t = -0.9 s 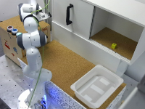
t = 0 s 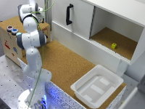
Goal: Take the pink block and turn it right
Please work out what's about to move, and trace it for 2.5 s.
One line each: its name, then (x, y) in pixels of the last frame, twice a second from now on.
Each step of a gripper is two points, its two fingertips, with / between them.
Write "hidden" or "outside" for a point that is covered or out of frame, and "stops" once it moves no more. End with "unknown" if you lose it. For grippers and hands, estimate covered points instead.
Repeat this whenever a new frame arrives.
gripper: (38, 22)/(37, 21) (36, 25)/(35, 23) stops

